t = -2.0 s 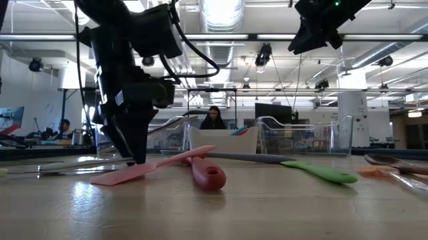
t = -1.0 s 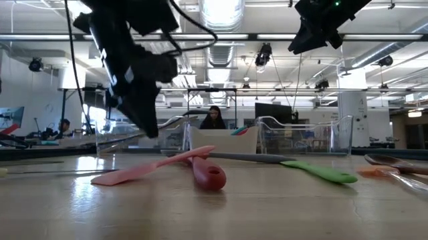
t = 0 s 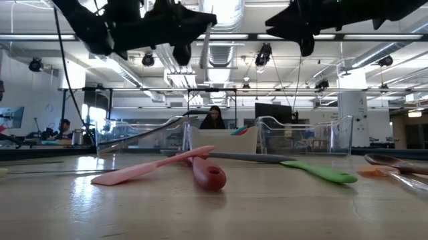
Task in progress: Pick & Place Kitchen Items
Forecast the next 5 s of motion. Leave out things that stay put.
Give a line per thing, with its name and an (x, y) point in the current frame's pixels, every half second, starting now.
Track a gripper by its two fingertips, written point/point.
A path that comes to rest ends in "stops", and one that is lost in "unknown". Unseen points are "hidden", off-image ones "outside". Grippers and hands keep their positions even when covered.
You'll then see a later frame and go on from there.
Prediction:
pale grey knife-shaped utensil: (207, 40) (232, 27) (238, 24) (241, 23) (251, 26) (272, 45) (296, 76) (320, 107) (317, 124) (318, 138) (319, 145)
robot's left gripper: (216, 21)/(216, 19) (238, 3)/(238, 2) outside outside outside (249, 11)/outside (246, 2)/outside outside outside stops
robot's right gripper: (265, 25)/(266, 32) (254, 21)/(256, 32) (245, 7)/(246, 23) (228, 13)/(231, 25) (235, 22)/(236, 23) (283, 29)/(284, 29) (305, 76)/(305, 76) (313, 115)/(313, 115) (312, 130)/(312, 130) (314, 145)/(314, 145) (313, 146)/(313, 146)

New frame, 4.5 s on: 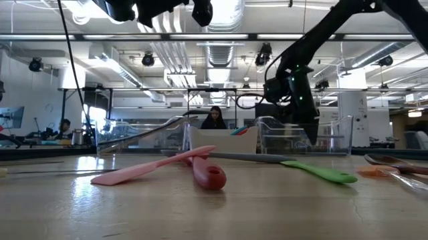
pale grey knife-shaped utensil: (318, 138) (319, 145) (320, 153) stops
dark grey spatula: (230, 157) (230, 157) (230, 157) (230, 157) (230, 157) (230, 157) (230, 157) (230, 157) (230, 156) (243, 122) (267, 67)
robot's left gripper: outside outside outside outside (195, 24)/(188, 2) (148, 81)/(149, 71) (140, 103)/(141, 94) (145, 102)/(147, 93) (147, 98)/(148, 89) (150, 92)/(152, 82) (155, 88)/(157, 78)
robot's right gripper: (314, 145)/(314, 145) (313, 146)/(313, 146) (308, 122)/(310, 121) (304, 75)/(306, 75) (312, 35)/(313, 41) (273, 36)/(272, 42) (252, 105)/(252, 107) (245, 142)/(246, 144) (245, 170)/(246, 169) (259, 130)/(259, 130) (280, 67)/(281, 68)

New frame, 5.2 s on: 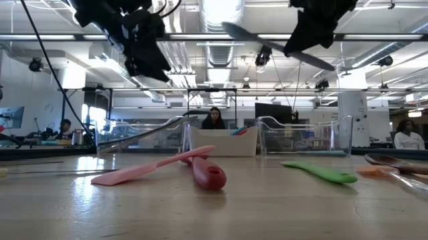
dark grey spatula: (276, 46) (270, 26) (262, 19) (258, 20) (257, 21) (257, 21) (257, 20) (256, 19) (243, 19) (212, 27) (183, 42)
robot's left gripper: (166, 80)/(168, 69) (196, 41)/(198, 27) (194, 19)/(193, 2) (220, 8)/outside outside outside outside outside outside outside (193, 31)/(193, 29)
robot's right gripper: (285, 54)/(286, 55) (265, 28)/(266, 31) (254, 13)/(255, 15) (247, 8)/(248, 11) (247, 6)/(248, 9) (247, 4)/(247, 8) (247, 4)/(247, 7) (247, 3)/(247, 6) outside/(263, 2) (279, 17)/(281, 32) (280, 19)/(281, 32)

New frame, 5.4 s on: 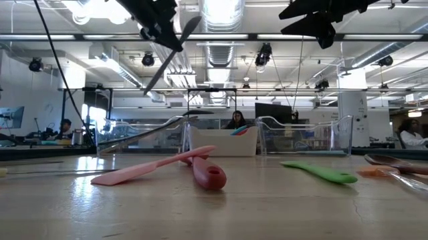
dark grey spatula: (173, 55) (165, 83) (159, 106) (148, 124) (147, 128) (148, 133) stops
robot's left gripper: (180, 51)/(181, 51) (173, 80)/(174, 80) (170, 103)/(170, 104) (155, 124)/(156, 124) (156, 125)/(157, 126) (154, 123)/(156, 125) (154, 94)/(158, 95) (153, 68)/(155, 66) (131, 66)/(130, 61) (103, 78)/(102, 73) (132, 87)/(129, 78)
robot's right gripper: (280, 19)/(281, 32) (280, 19)/(281, 32) (281, 24)/(283, 36) (283, 31)/(285, 42) stops

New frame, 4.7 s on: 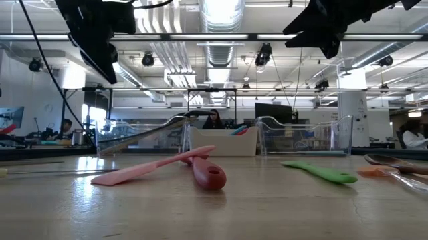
pink spatula: (148, 167) (148, 167) (148, 167) (148, 167) (148, 167) (148, 167) (150, 166) (154, 164) (158, 161) (167, 117) (188, 93)
robot's left gripper: (112, 81)/(111, 75) (134, 103)/(133, 93) (143, 133)/(142, 122) (160, 141)/(162, 127) (166, 152)/(169, 135) (175, 165)/(178, 148) (171, 185)/(175, 173) (169, 193)/(171, 190) (181, 175)/(182, 173) (189, 106)/(189, 104) (210, 72)/(211, 71)

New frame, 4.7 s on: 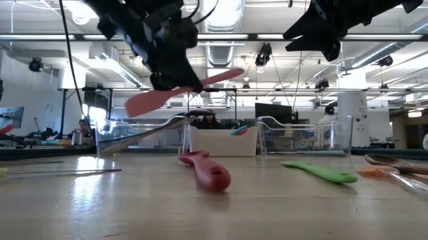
pink spatula: (179, 91) (195, 94) (211, 96) (220, 112) (221, 122) (223, 120) (224, 126) (224, 132) (225, 139) stops
robot's left gripper: (198, 87)/(198, 86) (214, 67)/(215, 66) (225, 79)/(226, 78) (230, 106)/(231, 106) (228, 122)/(228, 121) (231, 119)/(232, 119) (231, 117)/(232, 117) (229, 124)/(230, 124) (227, 121)/(233, 122) (203, 100)/(207, 100) (143, 84)/(146, 85)
robot's right gripper: (284, 38)/(286, 49) (283, 39)/(286, 49) (283, 40)/(286, 50) (284, 42)/(287, 51) (284, 44)/(287, 53) (284, 45)/(287, 54) (285, 45)/(287, 54) (285, 45)/(287, 54) (285, 45)/(287, 54) (285, 45)/(288, 55) (286, 49)/(288, 58)

